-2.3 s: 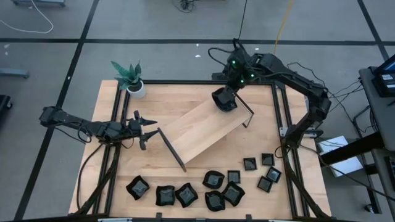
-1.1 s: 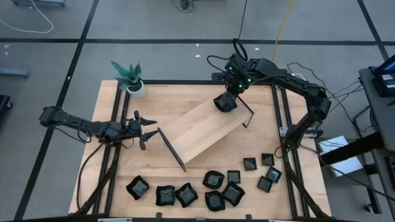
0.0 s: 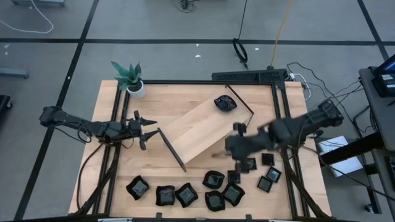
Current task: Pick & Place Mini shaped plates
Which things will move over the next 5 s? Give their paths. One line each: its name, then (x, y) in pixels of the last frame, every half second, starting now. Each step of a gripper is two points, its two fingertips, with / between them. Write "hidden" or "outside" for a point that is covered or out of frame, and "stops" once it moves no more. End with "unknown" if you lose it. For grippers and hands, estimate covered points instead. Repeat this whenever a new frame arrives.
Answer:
robot's right gripper: (225, 154)/(226, 149) (220, 172)/(220, 164) (217, 173)/(216, 166) (217, 174)/(216, 168) (220, 168)/(220, 161) (219, 168)/(219, 161) (218, 169)/(217, 166) stops

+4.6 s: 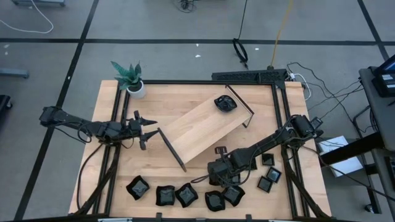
black wavy plate: (218, 176) (218, 176) (217, 176) (217, 176) (217, 176) (217, 176) (217, 176) (220, 178) (221, 178) (216, 174) (215, 156)
robot's right gripper: (217, 168)/(217, 167) (216, 168)/(216, 167) (214, 168)/(214, 167) (213, 172)/(211, 167) (215, 172)/(213, 167) (218, 171)/(217, 167) (218, 171)/(217, 168) (220, 170)/(220, 169) (220, 170)/(220, 170) (220, 171)/(220, 171) (217, 138)/(217, 138)

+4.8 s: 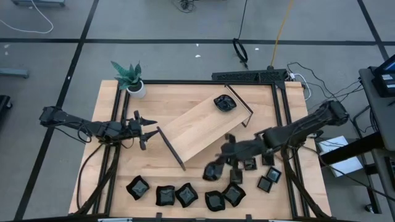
black wavy plate: (213, 171) (218, 133) (223, 102) (223, 103) (226, 105) (226, 107) (226, 107) (226, 107) (226, 103) stops
robot's right gripper: (216, 159)/(216, 159) (225, 108)/(225, 108) (231, 97)/(231, 97) (231, 97)/(231, 97) (233, 100)/(234, 99) (227, 96)/(228, 95) (224, 119)/(224, 119) (227, 118)/(227, 118) (227, 111)/(227, 111) (228, 115)/(228, 115) (235, 134)/(235, 134)

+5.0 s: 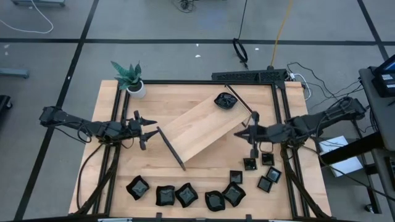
robot's left gripper: (158, 122)/(160, 131) (158, 122)/(160, 131) (158, 122)/(160, 131) (158, 122)/(160, 131) (158, 122)/(160, 131) (158, 123)/(159, 131) (159, 136)/(159, 143) (149, 142)/(150, 147) (140, 182)/(145, 189) (132, 179)/(139, 184) (130, 178)/(136, 184)
robot's right gripper: (235, 134)/(235, 134) (243, 150)/(243, 150) (244, 152)/(244, 152) (246, 151)/(246, 151) (248, 149)/(248, 149) stops

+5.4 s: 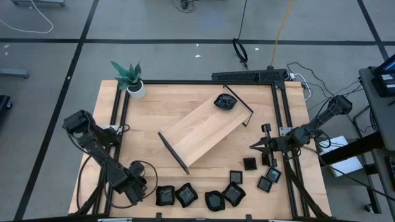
black wavy plate: (137, 187) (138, 186) (138, 186) (139, 186) (139, 186) (140, 186) (144, 180) (160, 166) (173, 142) (176, 125) (178, 133)
robot's left gripper: (126, 175)/(132, 181) (132, 177)/(135, 180) (132, 175)/(135, 177) (133, 175)/(135, 178) (132, 176)/(134, 178) (133, 178)/(134, 179) (139, 174)/(140, 174) (160, 166)/(160, 166) (173, 126)/(173, 126) (174, 118)/(174, 118) (174, 126)/(174, 126)

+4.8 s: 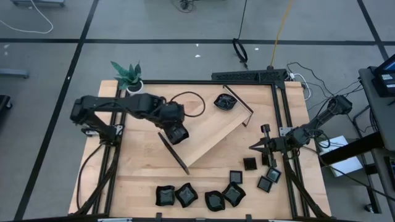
robot's left gripper: (173, 125)/(173, 125) (173, 124)/(174, 125) (170, 120)/(172, 123) (168, 149)/(168, 155) (167, 176)/(168, 182) (163, 180)/(165, 185) (155, 165)/(158, 173) (158, 176)/(160, 184) (161, 179)/(163, 186) (163, 182)/(164, 186) (161, 185)/(161, 185)

